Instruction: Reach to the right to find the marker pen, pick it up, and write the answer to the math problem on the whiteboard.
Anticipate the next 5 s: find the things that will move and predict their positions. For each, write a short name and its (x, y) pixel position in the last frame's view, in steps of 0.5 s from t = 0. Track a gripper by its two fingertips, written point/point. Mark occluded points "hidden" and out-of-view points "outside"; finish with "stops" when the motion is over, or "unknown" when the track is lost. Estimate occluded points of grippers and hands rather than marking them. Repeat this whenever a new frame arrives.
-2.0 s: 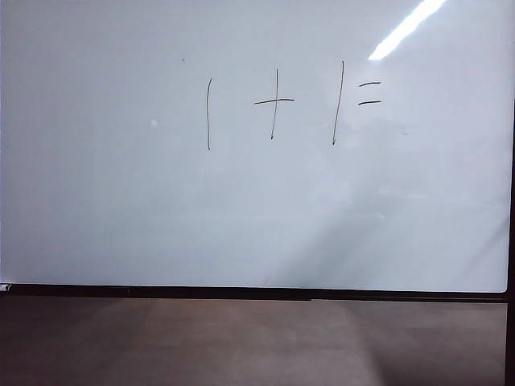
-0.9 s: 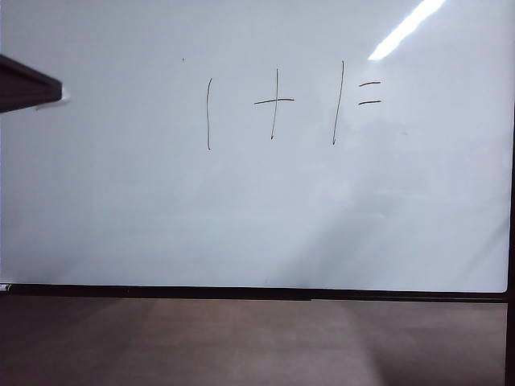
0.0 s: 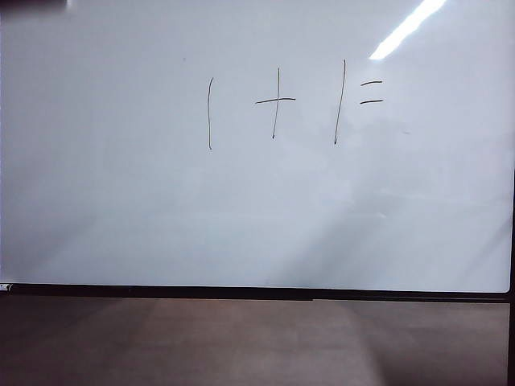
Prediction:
robot's left gripper: outside outside (465, 32)/(465, 32) (461, 63)/(461, 63) (461, 63)/(461, 63) (461, 63)/(461, 63) (461, 63)/(461, 63) (395, 82)/(395, 82) (379, 86)/(379, 86) (378, 84)/(378, 84) (378, 82)/(378, 82)

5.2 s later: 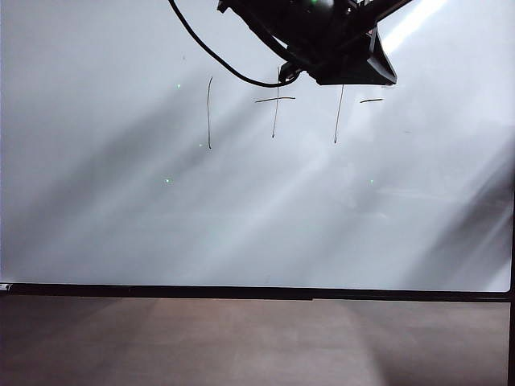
marker pen: hidden hidden hidden hidden hidden (451, 39) (429, 55) (423, 55) (422, 55) (432, 56) (464, 56)
robot's left gripper: (378, 80)/(378, 80) (379, 75)/(379, 75) (379, 74)/(379, 74) outside (309, 65)/(309, 65) (315, 62)/(315, 62) stops
robot's right gripper: outside outside outside outside outside (460, 48)/(467, 51) (427, 72)/(433, 75) (421, 68)/(426, 70) (420, 71)/(426, 74) (432, 76)/(438, 79) (468, 73)/(474, 75)

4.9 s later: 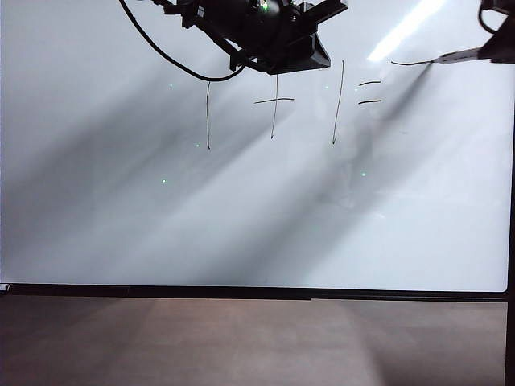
marker pen: (463, 55) (472, 62) (466, 84) (430, 86) (426, 87) (436, 85) (466, 88) (472, 79) (456, 73) (434, 75) (425, 75)
robot's right gripper: (463, 73)/(469, 76) (471, 80)/(477, 82) (475, 111)/(482, 113) (428, 101)/(434, 103) (424, 100)/(430, 102) (428, 103)/(433, 105) (471, 105)/(477, 107) (474, 97)/(480, 99) (432, 97)/(438, 99) (428, 93)/(433, 96) (421, 93)/(426, 95)

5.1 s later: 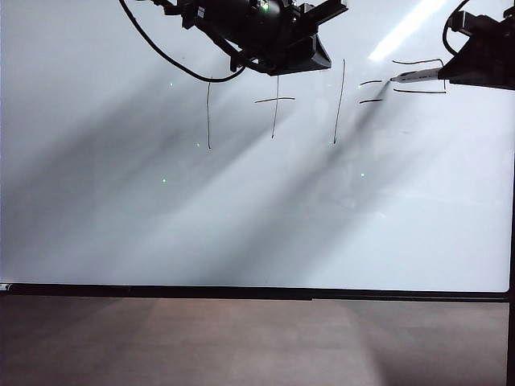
marker pen: (423, 76) (424, 81) (426, 85) (423, 91) (423, 111) (427, 130) (425, 127) (437, 126) (456, 126) (473, 126) (486, 118)
robot's right gripper: (421, 93)/(427, 96) (422, 97)/(428, 100) (424, 102)/(430, 104) (421, 114)/(426, 116) (420, 139)/(426, 141) (424, 151)/(430, 153) (423, 146)/(428, 148) (429, 145)/(435, 147) (459, 146)/(465, 148) (478, 146)/(484, 148) (485, 141)/(492, 143)

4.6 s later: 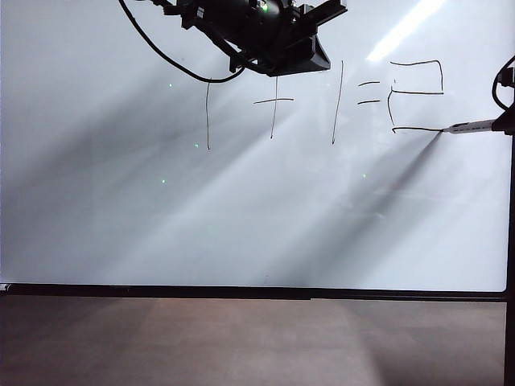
marker pen: (476, 126) (489, 116) (506, 98) (512, 27) hidden hidden hidden hidden hidden hidden hidden
robot's left gripper: (315, 66)/(315, 66) (315, 66)/(315, 66) (315, 66)/(315, 66) (315, 67)/(315, 67) (315, 67)/(315, 67) (315, 67)/(315, 67) (315, 68)/(315, 68) (314, 69)/(314, 69) (187, 13)/(187, 13) outside outside
robot's right gripper: (479, 145)/(485, 147) (486, 140)/(492, 142) (509, 123)/(513, 126) outside outside outside stops

